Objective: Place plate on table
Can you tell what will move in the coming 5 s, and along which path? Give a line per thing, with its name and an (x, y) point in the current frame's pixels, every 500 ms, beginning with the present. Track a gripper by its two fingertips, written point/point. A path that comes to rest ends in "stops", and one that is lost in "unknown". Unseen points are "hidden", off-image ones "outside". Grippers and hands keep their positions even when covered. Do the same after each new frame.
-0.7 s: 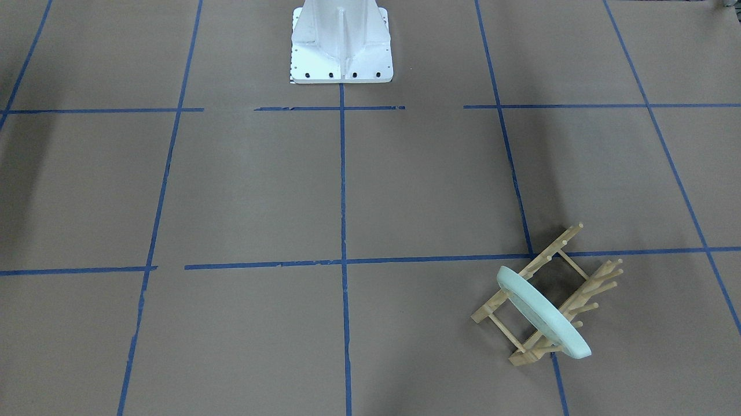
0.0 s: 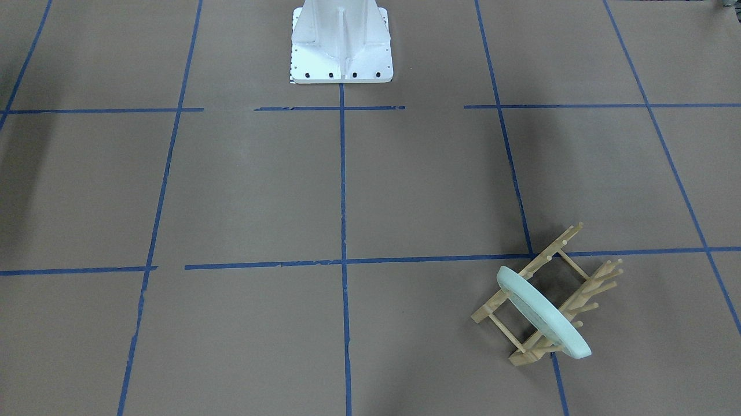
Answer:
pale green plate: (544, 312) (544, 312) (544, 312) (544, 312) (544, 312) (546, 312) (576, 306) (607, 300) (616, 282) (575, 235) (534, 188)
robot's left gripper: outside outside outside/(728, 173) (628, 246)/(603, 244) (564, 294)/(543, 304) (552, 312)/(533, 323) (541, 321)/(539, 322) (593, 320)/(592, 320) (634, 262)/(634, 262) (602, 174)/(601, 174) (517, 166)/(514, 165)

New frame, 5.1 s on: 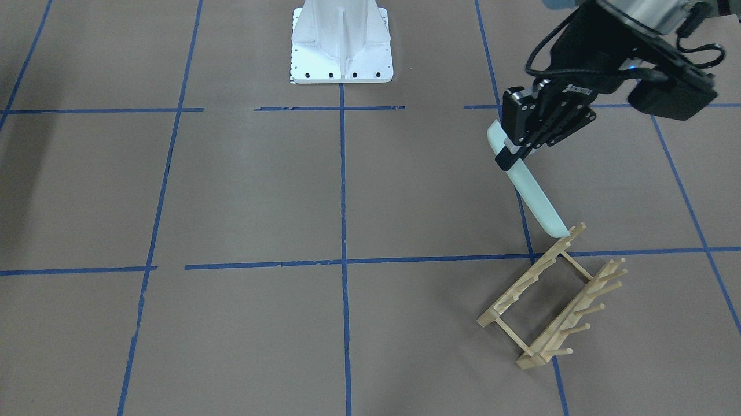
pale green plate: (527, 180) (497, 177) (466, 167) (448, 164) (444, 169) (440, 174) stops
robot's left gripper: (504, 166)/(501, 166) (445, 163)/(442, 163) (411, 153)/(409, 153) (413, 152)/(404, 152) (434, 143)/(392, 143) (558, 147)/(494, 140) outside outside outside stops

